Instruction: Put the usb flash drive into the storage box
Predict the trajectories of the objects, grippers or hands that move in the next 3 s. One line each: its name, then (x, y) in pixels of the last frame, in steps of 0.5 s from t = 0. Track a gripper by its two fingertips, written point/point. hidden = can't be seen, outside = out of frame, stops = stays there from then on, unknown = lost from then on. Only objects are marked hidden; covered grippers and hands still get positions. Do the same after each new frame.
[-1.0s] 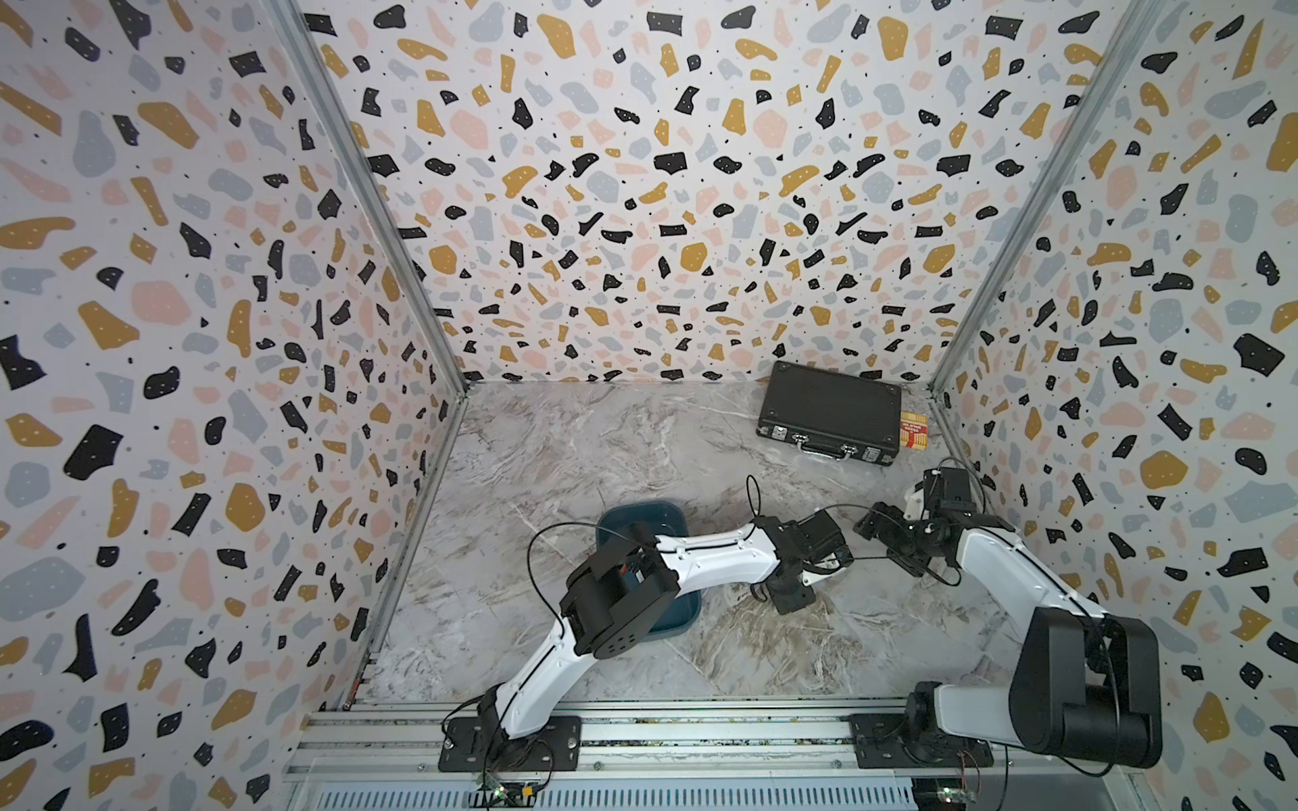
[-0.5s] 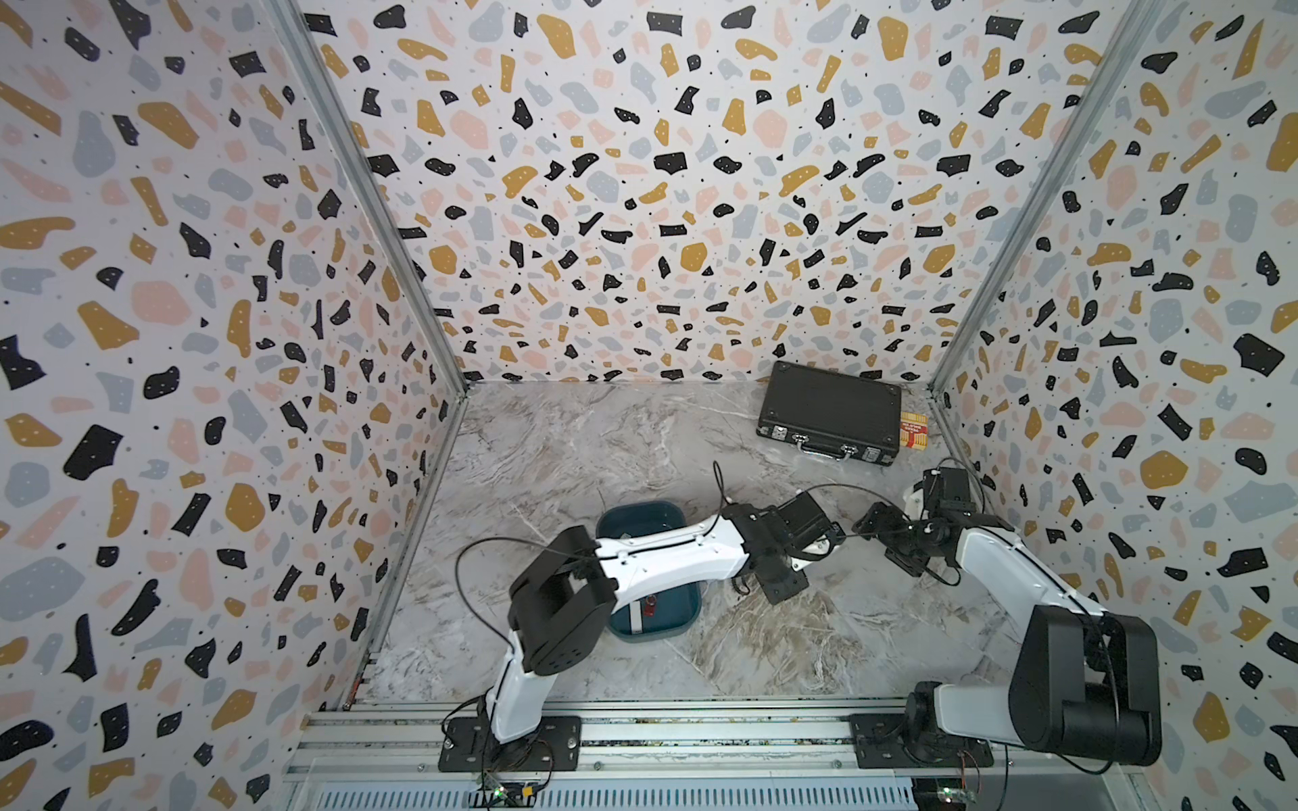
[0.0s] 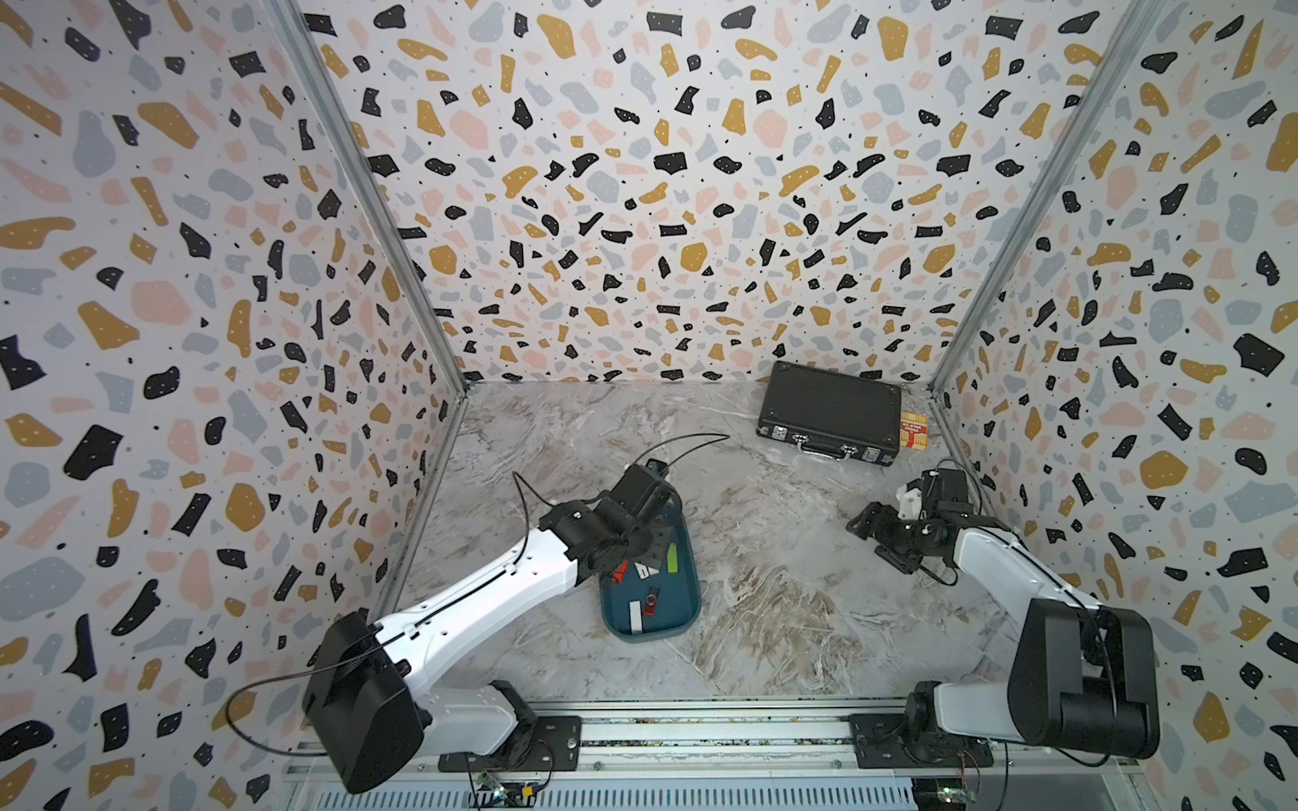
robot's left gripper: (649, 534)/(658, 537) (616, 574)/(636, 577) (565, 528)/(602, 528) (503, 554)/(551, 549) (511, 518)/(553, 515) (513, 508)/(564, 505) (514, 508)/(565, 505)
robot's right gripper: (848, 526)/(875, 549) (842, 528)/(867, 550) (846, 513)/(875, 533) (876, 524)/(927, 542) (872, 515)/(923, 524) (863, 500)/(914, 504) (863, 500)/(913, 503)

